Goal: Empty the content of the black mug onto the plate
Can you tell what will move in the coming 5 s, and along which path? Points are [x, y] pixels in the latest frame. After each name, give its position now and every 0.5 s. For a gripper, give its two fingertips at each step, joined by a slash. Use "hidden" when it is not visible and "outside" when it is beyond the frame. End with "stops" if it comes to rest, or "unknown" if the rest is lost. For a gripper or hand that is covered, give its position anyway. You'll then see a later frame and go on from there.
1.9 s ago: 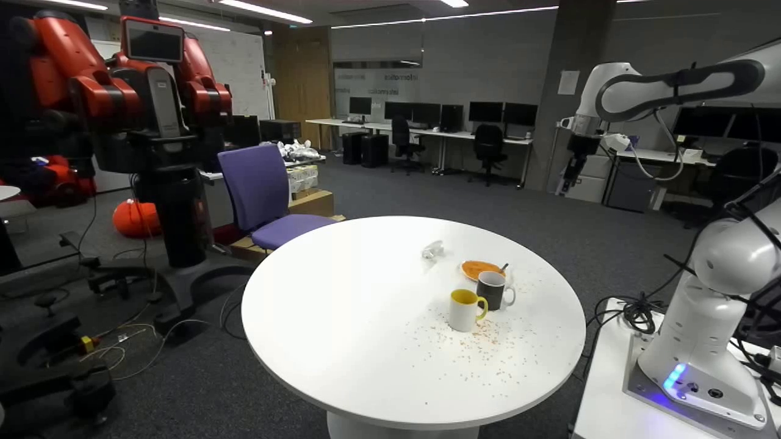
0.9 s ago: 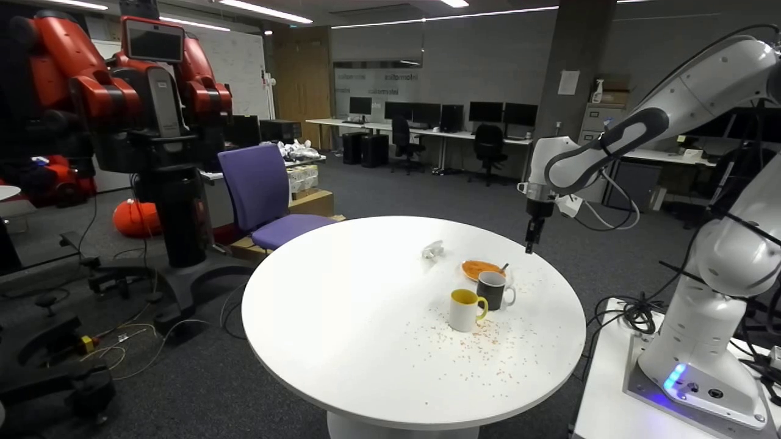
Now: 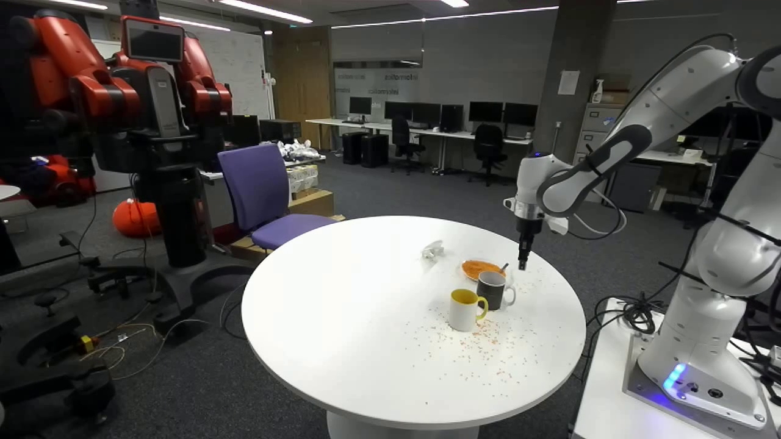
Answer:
gripper: [524, 255]/[521, 269] [512, 270]/[509, 284] [511, 282]/[511, 295] [511, 281]/[511, 296] [510, 284]/[508, 297] stops

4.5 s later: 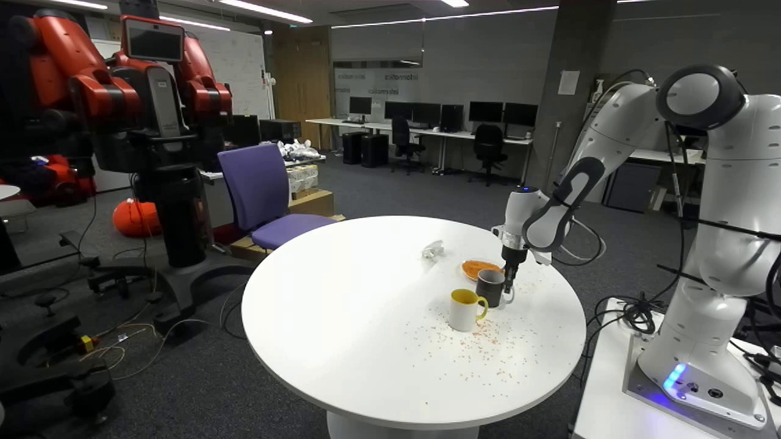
black mug: [491, 288] [494, 288] [503, 267] [505, 254] [503, 245] [499, 236] [485, 231] [476, 230] [476, 235] [480, 241] [481, 246]
gripper: [506, 289]/[506, 292] [508, 289]/[507, 292] [519, 267]/[519, 270] [523, 254]/[522, 255] [524, 250]/[523, 250] [515, 244]/[514, 244] [498, 241]/[496, 239] [489, 243]/[487, 240] [488, 245]/[486, 242] [492, 254]/[490, 251] [494, 255]/[492, 252]

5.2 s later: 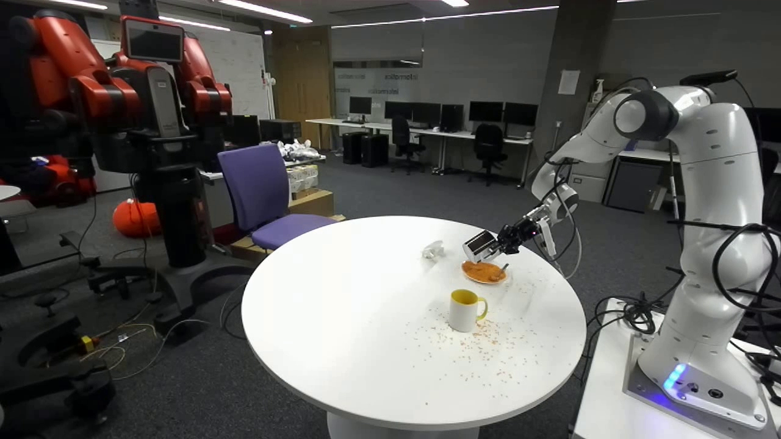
gripper: [493, 256]/[491, 252] [488, 258]/[487, 254] [489, 255]/[488, 251] [493, 252]/[493, 248] [494, 251]/[493, 246] [495, 257]/[494, 252] [497, 262]/[496, 257] [499, 256]/[499, 251] [499, 254]/[499, 249] [496, 248]/[496, 243] [497, 242]/[498, 237]

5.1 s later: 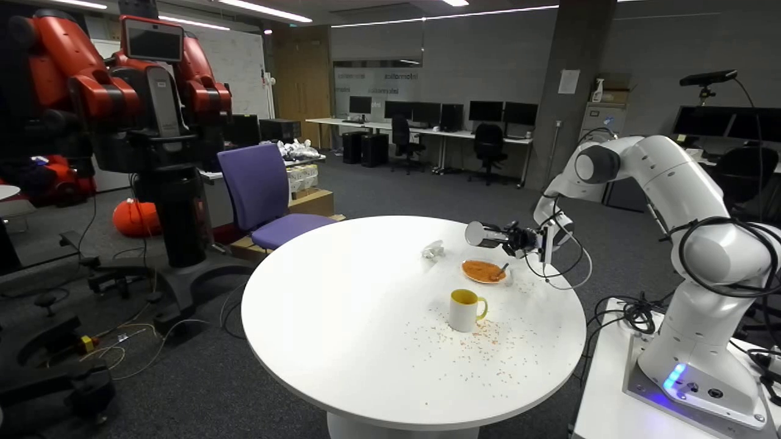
black mug: [483, 235] [483, 234] [483, 232] [483, 227] [483, 223] [483, 219] [482, 216] [481, 213] [478, 210] [474, 208] [472, 209]
gripper: [497, 241]/[498, 236] [499, 238]/[500, 233] [498, 237]/[499, 232] [495, 235]/[496, 229] [498, 227]/[499, 222] [500, 225]/[501, 220] [500, 224]/[501, 219] [498, 219]/[499, 214] [492, 218]/[492, 212] [491, 215]/[491, 209] [491, 211]/[491, 205]

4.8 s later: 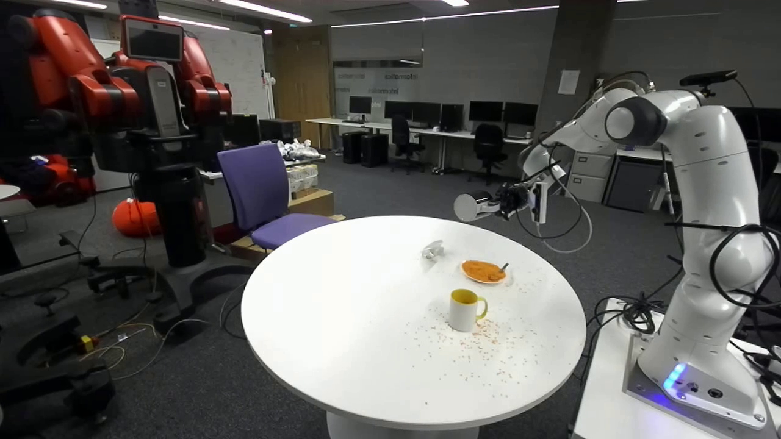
black mug: [472, 206] [471, 213] [469, 220] [468, 229] [474, 244] [477, 258] [471, 268] [463, 275] [455, 276] [452, 276] [449, 277]
gripper: [491, 212]/[491, 206] [492, 216]/[492, 210] [492, 227]/[491, 223] [484, 233]/[483, 232] [495, 246]/[494, 247] [493, 258]/[492, 260] [486, 273]/[485, 275] [481, 274]/[480, 277] [471, 276]/[470, 279] [461, 277]/[460, 281] [461, 266]/[460, 276]

